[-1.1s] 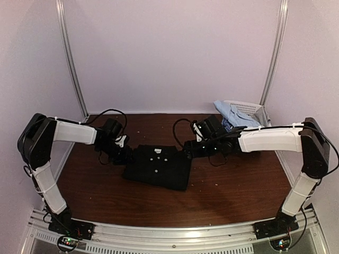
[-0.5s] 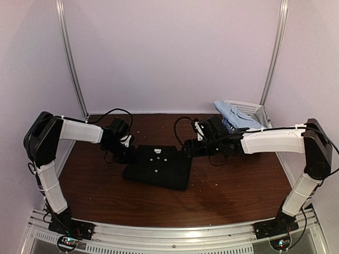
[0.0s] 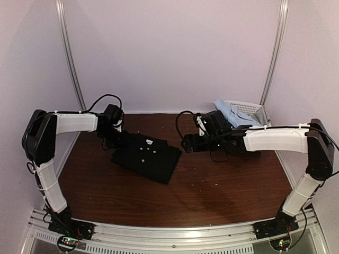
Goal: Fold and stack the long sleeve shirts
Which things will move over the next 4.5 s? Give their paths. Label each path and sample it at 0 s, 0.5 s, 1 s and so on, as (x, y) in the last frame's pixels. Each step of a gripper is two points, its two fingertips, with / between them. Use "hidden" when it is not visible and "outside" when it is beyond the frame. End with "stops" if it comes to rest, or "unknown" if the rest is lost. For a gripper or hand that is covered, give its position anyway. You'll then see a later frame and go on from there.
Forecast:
folded black button shirt: (147, 157) (125, 132) (111, 125) stops
left gripper: (126, 141)/(124, 144) (110, 119)/(109, 121) (97, 114)/(97, 116) (95, 110)/(94, 113) (101, 101)/(101, 109) (122, 103)/(123, 113) (144, 108)/(145, 118) (146, 114)/(146, 122) (147, 119)/(146, 125) (148, 121)/(147, 125)
right gripper: (182, 141)/(185, 150) (182, 133)/(186, 142) (181, 131)/(185, 140) (180, 133)/(184, 141) (181, 134)/(185, 142) (186, 131)/(190, 140) (191, 128)/(195, 138) (197, 128)/(200, 140) (202, 129)/(206, 141) (204, 129)/(208, 141)

